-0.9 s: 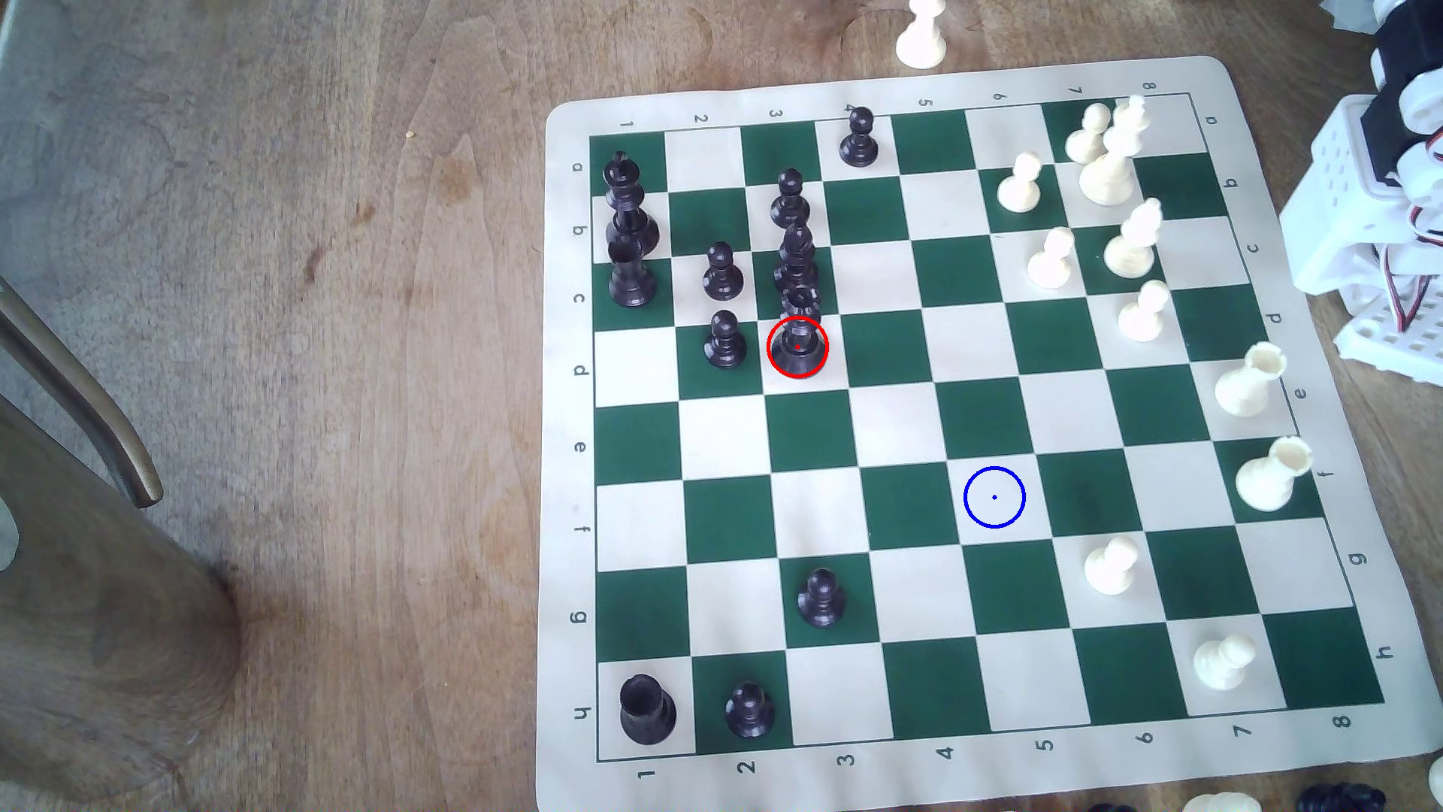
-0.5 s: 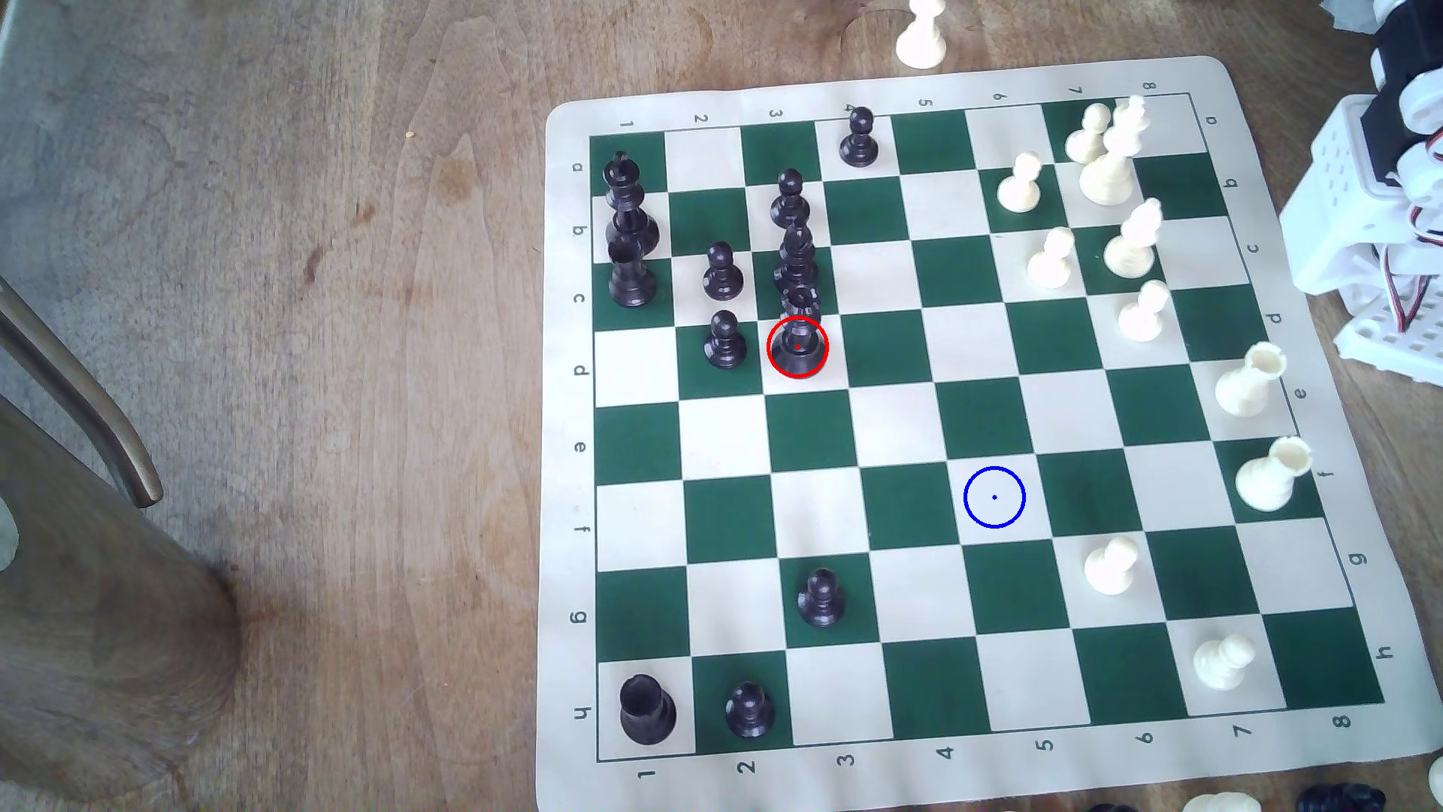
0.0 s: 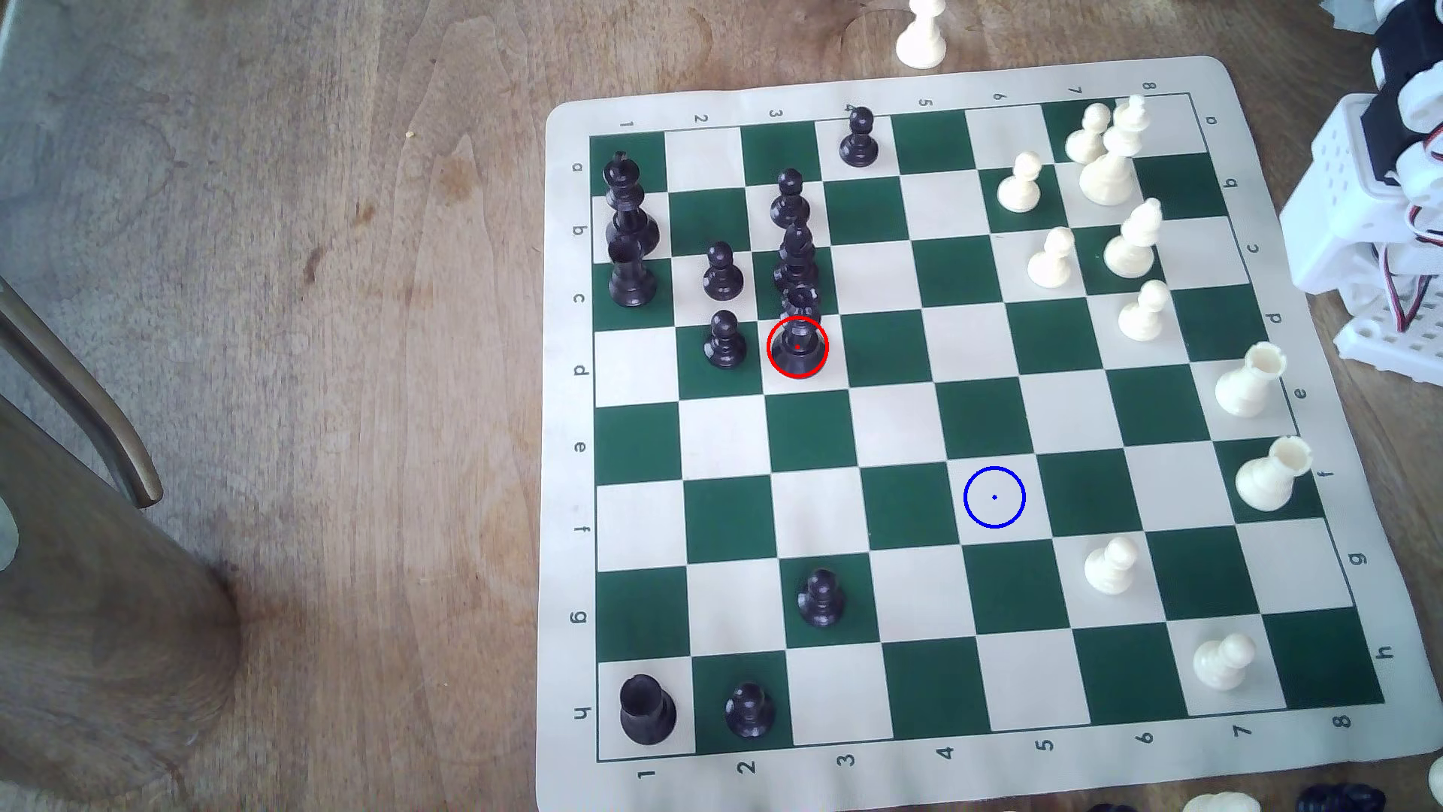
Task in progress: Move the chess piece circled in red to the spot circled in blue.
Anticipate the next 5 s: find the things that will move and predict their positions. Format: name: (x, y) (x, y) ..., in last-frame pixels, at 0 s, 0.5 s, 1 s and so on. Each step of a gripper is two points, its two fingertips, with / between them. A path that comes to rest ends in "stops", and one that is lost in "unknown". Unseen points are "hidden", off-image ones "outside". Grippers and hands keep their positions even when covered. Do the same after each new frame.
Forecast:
black chess queen: (798, 332) (798, 332) (798, 332) (798, 332) (798, 332) (798, 332) (798, 332) (804, 332) (799, 283) (950, 336) (1015, 442)
gripper: outside outside (919, 156)/(918, 147) (834, 315)/(840, 286) (798, 311)/(804, 279) (784, 313)/(790, 279) (797, 328)/(802, 297) (790, 330)/(794, 309) (790, 304)/(793, 290) (925, 308)/(924, 293) (1029, 447)/(1024, 431)

